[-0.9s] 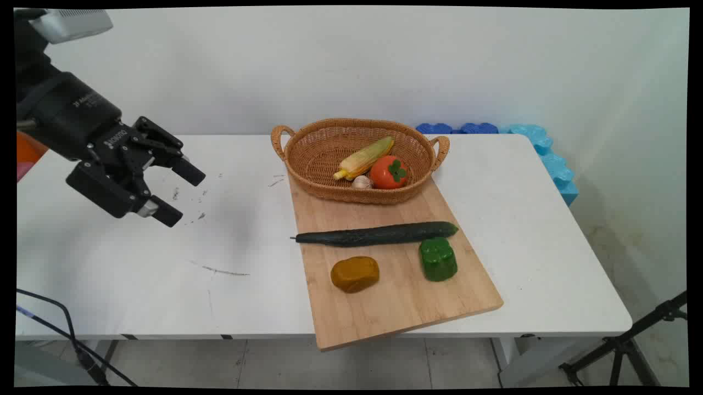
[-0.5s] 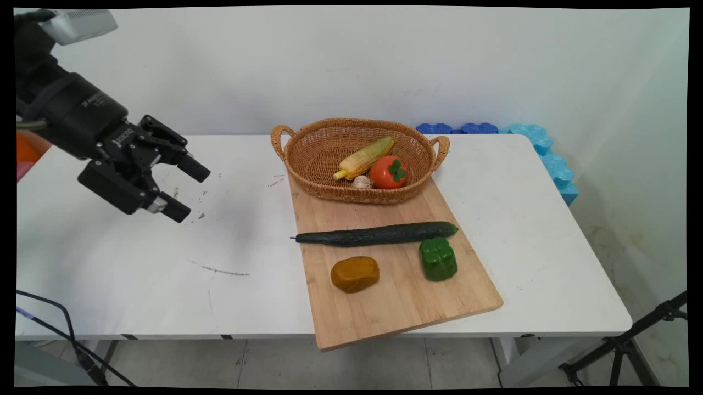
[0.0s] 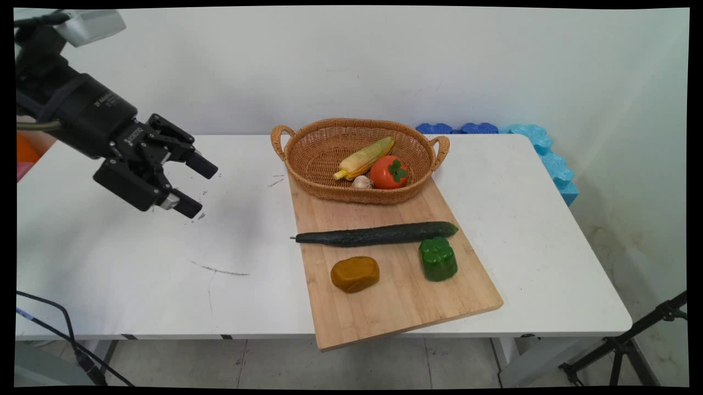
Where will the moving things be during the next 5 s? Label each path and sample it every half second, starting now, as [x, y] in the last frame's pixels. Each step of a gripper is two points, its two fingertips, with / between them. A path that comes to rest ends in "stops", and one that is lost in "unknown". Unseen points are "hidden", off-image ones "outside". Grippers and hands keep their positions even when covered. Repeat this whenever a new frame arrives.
long dark green cucumber: [377, 235] [377, 235] [377, 235] [377, 235] [377, 235] [377, 235] [377, 235] [377, 236] [380, 229] [382, 208] [376, 173]
robot gripper: [197, 212]/[213, 173] [223, 207]/[235, 169] [289, 204]/[288, 165] [339, 209]/[331, 172] [366, 228]/[354, 193] [369, 235]/[358, 202] [372, 242]/[362, 211] [375, 246]/[366, 221] [376, 237]/[370, 219] [378, 214]/[372, 199] [375, 178]/[369, 164]

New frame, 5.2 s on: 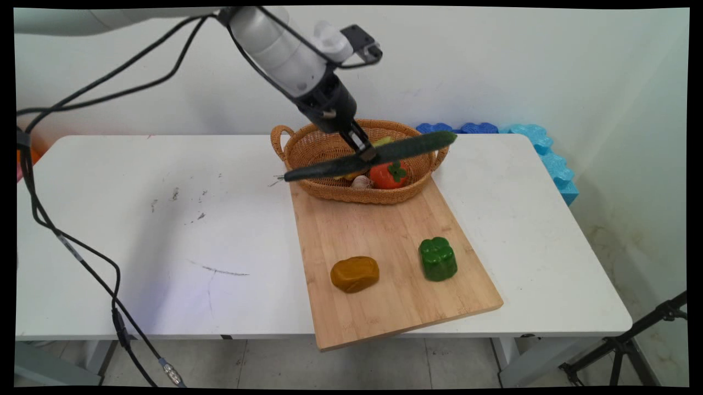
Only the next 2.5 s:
long dark green cucumber: [371, 157] [351, 134] [341, 134] [341, 140] [343, 148] [345, 162]
robot gripper: [371, 160]/[366, 147] [356, 134]/[350, 124] [346, 134]/[341, 124] [346, 140]/[341, 130] [350, 146]/[342, 132] [354, 151]/[339, 128]

